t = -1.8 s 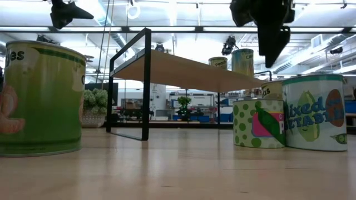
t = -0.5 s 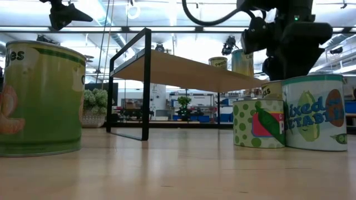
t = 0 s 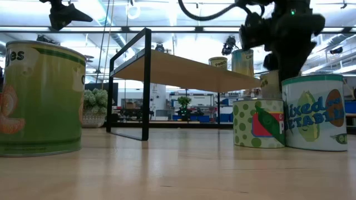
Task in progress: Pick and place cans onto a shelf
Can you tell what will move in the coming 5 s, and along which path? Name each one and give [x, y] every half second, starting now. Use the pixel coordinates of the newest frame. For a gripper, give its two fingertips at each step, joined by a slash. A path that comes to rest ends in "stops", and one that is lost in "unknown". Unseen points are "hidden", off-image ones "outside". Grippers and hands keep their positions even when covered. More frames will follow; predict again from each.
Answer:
yellow and blue peaches can: [278, 101] [257, 44] [228, 38] [207, 46] [206, 53] [210, 59] [211, 62] stops
robot's right gripper: [282, 91]/[276, 97] [249, 35]/[260, 47] [218, 25]/[232, 38] [197, 35]/[210, 44] [199, 50]/[212, 55] [199, 50]/[213, 57] [199, 51]/[213, 57] [194, 42]/[205, 48] [221, 37]/[222, 37] [213, 46]/[209, 44] [212, 55]/[208, 52]

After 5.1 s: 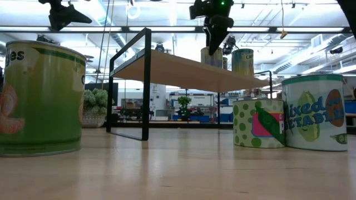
robot's right gripper: [210, 55]/[208, 53] [208, 56]/[211, 55] [205, 57]/[216, 57] [206, 46]/[211, 48] [219, 59]/[214, 57] [209, 57]/[214, 57] [200, 50]/[212, 53] [204, 43]/[205, 44] [209, 55]/[206, 50] [205, 52]/[205, 48] [199, 47]/[209, 48]

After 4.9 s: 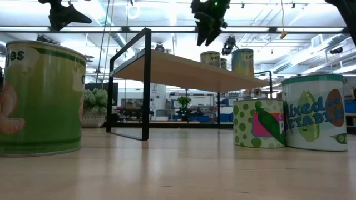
robot's left gripper: [92, 22]/[91, 1] [92, 22]/[92, 2] [92, 23]/[93, 3] [92, 23]/[93, 3] [92, 23]/[93, 3] [93, 23]/[93, 2] [93, 22]/[93, 2] [87, 16]/outside [57, 21]/outside [38, 50]/outside [49, 78]/outside
robot's right gripper: [198, 45]/[206, 46] [207, 54]/[217, 56] [206, 63]/[216, 65] [210, 67]/[220, 69] [212, 63]/[222, 64] [197, 49]/[205, 52] [179, 31]/[186, 38] outside/[168, 10] outside outside outside

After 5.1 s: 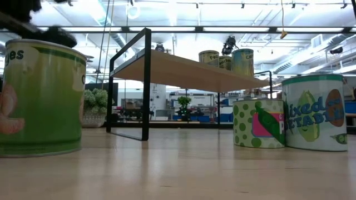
green oranges can: [43, 98] [56, 96] [111, 96] [168, 98] [205, 98] [220, 97] [235, 97] [235, 97] [238, 92] [251, 66] [246, 37]
robot's left gripper: [50, 85]/outside [65, 98]/[3, 65] [105, 96]/[80, 62] [149, 87]/[137, 60] [195, 74]/[210, 38] [178, 49]/[181, 0] [133, 11]/outside outside outside outside outside
robot's right gripper: outside outside outside outside outside/[242, 11] outside/[232, 12] outside/[205, 5] outside/[196, 32] [285, 53]/[201, 67] [275, 64]/[214, 73] [250, 11]/[231, 35]

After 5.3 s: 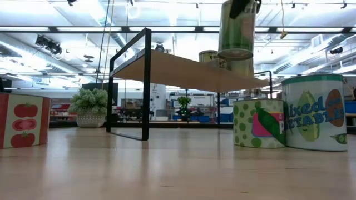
green oranges can: [237, 29] [231, 49] [230, 55] [229, 58] [229, 59] [229, 59] stops
robot's right gripper: [233, 19]/[234, 32] [225, 43]/[231, 49] [222, 53]/[230, 56] [221, 55]/[229, 57] [222, 54]/[227, 56] [223, 55]/[227, 55] [223, 55]/[226, 55] [225, 51]/[226, 52] [226, 45]/[229, 47] [224, 40]/[228, 42] [228, 22]/[233, 28]

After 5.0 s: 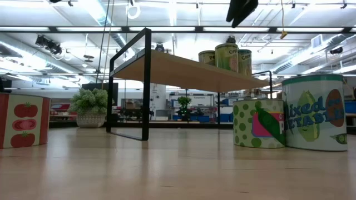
white mixed vegetables can: [314, 112] [314, 112] [314, 112] [314, 112] [314, 113] [311, 113] [292, 78] [273, 43] [240, 33] [213, 43] [207, 52]
robot's left gripper: outside outside [80, 1]/outside [80, 1]/outside [80, 1]/outside [80, 1]/outside outside outside [138, 2]/outside [142, 20]/[141, 14] [142, 27]/[140, 21]
robot's right gripper: [228, 22]/[233, 28] [233, 5]/[237, 19] [273, 25]/[262, 47] [309, 56]/[282, 73] [313, 83]/[285, 94] [315, 98]/[290, 103] [325, 72]/[303, 84] [280, 20]/[271, 36] [238, 28]/[242, 37] [202, 35]/[213, 42] [197, 48]/[212, 53]

